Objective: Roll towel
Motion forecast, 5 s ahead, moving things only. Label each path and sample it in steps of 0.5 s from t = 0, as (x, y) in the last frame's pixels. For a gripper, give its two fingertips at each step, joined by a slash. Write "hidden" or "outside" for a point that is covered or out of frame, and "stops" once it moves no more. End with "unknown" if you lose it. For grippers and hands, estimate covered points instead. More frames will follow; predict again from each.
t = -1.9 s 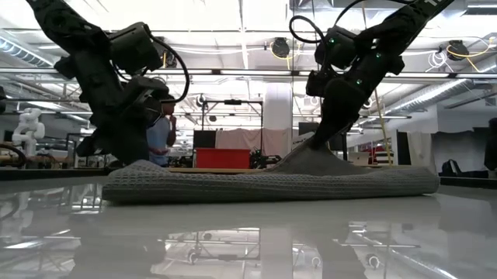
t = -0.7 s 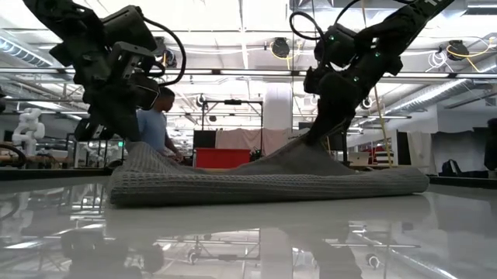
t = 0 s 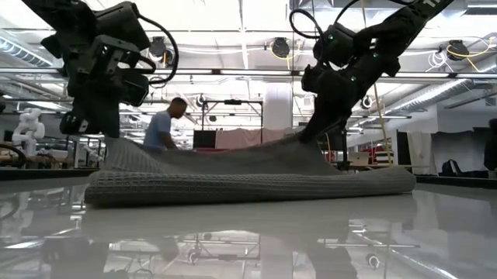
gray waffle-weave towel: (242, 174) (239, 184) (238, 185) (233, 185) (228, 185) (227, 186) (227, 186) (227, 186) (227, 186) (225, 187) (218, 190)
robot's left gripper: (114, 137)/(114, 137) (112, 145)/(112, 145) (113, 146)/(113, 146) (104, 151)/(105, 149) (99, 152)/(105, 145) (49, 139)/(56, 130) (112, 126)/(112, 117) (143, 116)/(142, 103) (106, 86)/(98, 65) (105, 181)/(103, 180) (86, 195)/(94, 187)
robot's right gripper: (301, 139)/(301, 139) (298, 133)/(301, 138) (295, 155)/(295, 155) (292, 173)/(292, 173) (286, 171)/(286, 171) (288, 153)/(288, 153) (310, 90)/(310, 90) (313, 73)/(313, 73) (321, 71)/(321, 71) (334, 84)/(334, 84) (345, 144)/(345, 144)

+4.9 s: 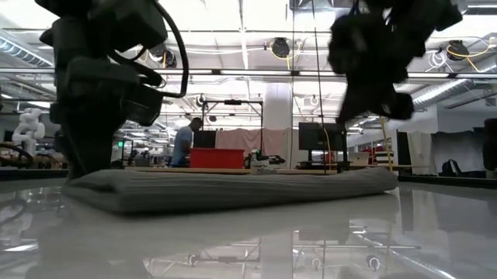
gray waffle-weave towel: (221, 189) (206, 191) (201, 189) (204, 187) (206, 187) (210, 187) (213, 188) (213, 188) (213, 188) (221, 188) (232, 190)
robot's left gripper: (90, 195)/(95, 189) (75, 190)/(84, 178) (8, 160)/(12, 134) (99, 57)/(93, 24) (134, 143)/(131, 132) (94, 186)/(92, 172) (116, 143)/(117, 115) (135, 126)/(124, 106) (112, 136)/(59, 116) (65, 181)/outside (86, 169)/(38, 132)
robot's right gripper: (339, 124)/(339, 124) (353, 196)/(353, 196) (330, 195)/(330, 195) (318, 160)/(318, 160) (339, 135)/(339, 135) (339, 183)/(339, 183) (342, 184)/(342, 184) (364, 145)/(362, 146) (448, 120)/(388, 120) (404, 193)/(356, 172) (462, 198)/(400, 177)

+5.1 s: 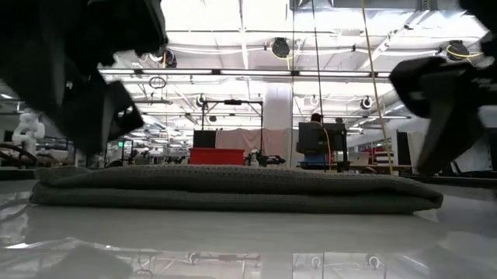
gray waffle-weave towel: (235, 190) (235, 190) (235, 190) (235, 190) (235, 191) (238, 193) (239, 168) (236, 135) (235, 143) (234, 150) (239, 168)
robot's left gripper: (94, 148)/(47, 104) (121, 124)/(40, 116) (121, 140)/(15, 150) (122, 175)/(12, 205) (108, 192)/(24, 218) (88, 210)/(80, 213) (64, 170)/(60, 170) outside outside (20, 135)/(18, 133) (67, 156)/(65, 153)
robot's right gripper: (494, 196)/(422, 174) (464, 192)/(404, 165) (451, 208)/(387, 176) (431, 209)/(375, 178) (425, 209)/(383, 187) (397, 205)/(395, 204) (423, 169)/(423, 169) (483, 63)/(483, 63) outside (407, 92)/(407, 93) (403, 130)/(403, 131)

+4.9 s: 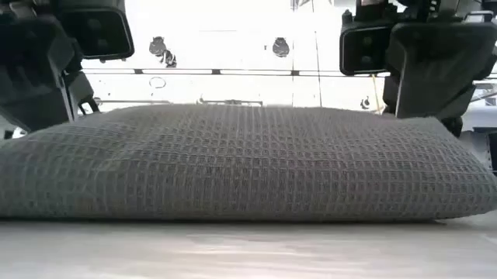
gray waffle-weave towel: (241, 167) (230, 176) (221, 181) (218, 183) (214, 186) (210, 187) (205, 187) (201, 187) (199, 187) (197, 186) (195, 183)
robot's left gripper: (67, 150)/(65, 147) (64, 172)/(61, 170) (56, 187)/(53, 186) (53, 191)/(50, 190) (50, 192)/(47, 190) (51, 169)/(15, 148) (62, 5)/outside (104, 115)/outside (77, 185)/outside (44, 202)/outside outside
robot's right gripper: (405, 126)/(405, 126) (382, 127)/(380, 144) (439, 26)/(379, 92) (396, 77)/(335, 126) (370, 153)/(327, 171) (375, 200)/(330, 204) (376, 203)/(332, 207) (377, 206)/(333, 209) (377, 208)/(333, 209) (376, 213)/(336, 212) (357, 207)/(345, 209)

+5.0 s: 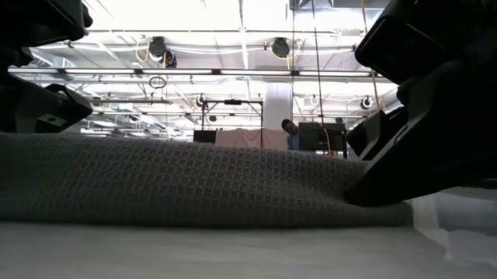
gray waffle-weave towel: (194, 185) (203, 154) (219, 117) (220, 143) (236, 146) (242, 150) (241, 155) (240, 159) (234, 158) (232, 158) (224, 159)
robot's left gripper: (1, 208)/outside outside outside (77, 136)/(71, 131) (91, 135)/(88, 128) (87, 142)/(85, 136) (97, 167)/(97, 162) (103, 156)/(104, 150) (96, 147)/(97, 140) (100, 136)/(103, 129) (94, 159)/(105, 126)
robot's right gripper: (358, 208)/(345, 209) (378, 179)/(377, 181) (430, 54)/(429, 58) (400, 136)/(401, 138) (409, 126)/(410, 129) (443, 128)/(455, 153) outside/(368, 63) (395, 59)/(354, 121) (380, 109)/(348, 158) (347, 142)/(341, 156) (349, 158)/(349, 159)

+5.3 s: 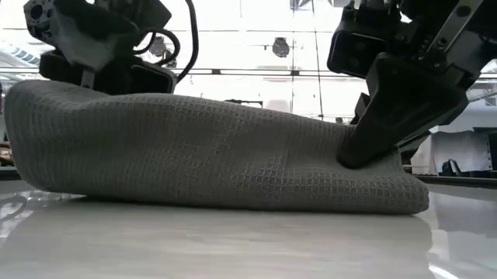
gray waffle-weave towel: (206, 154) (208, 156) (210, 158) (208, 160) (206, 163) (204, 166) (205, 169) (197, 174) (190, 177) (187, 177) (181, 179)
robot's left gripper: (67, 138)/(80, 68) (118, 97)/(120, 47) (123, 49)/outside (121, 95)/(65, 49) (123, 135)/(83, 115) (126, 110)/(102, 89) (126, 138)/(101, 132) (109, 173)/(84, 167) (92, 181)/(73, 180) stops
robot's right gripper: (344, 164)/(344, 164) (347, 168)/(347, 169) (346, 171)/(346, 171) (341, 171)/(341, 171) (334, 172)/(334, 172) (327, 173)/(327, 174) (328, 174)/(328, 175) (331, 177)/(331, 179) (329, 136)/(321, 144) (338, 126)/(311, 139) (312, 156)/(296, 154)

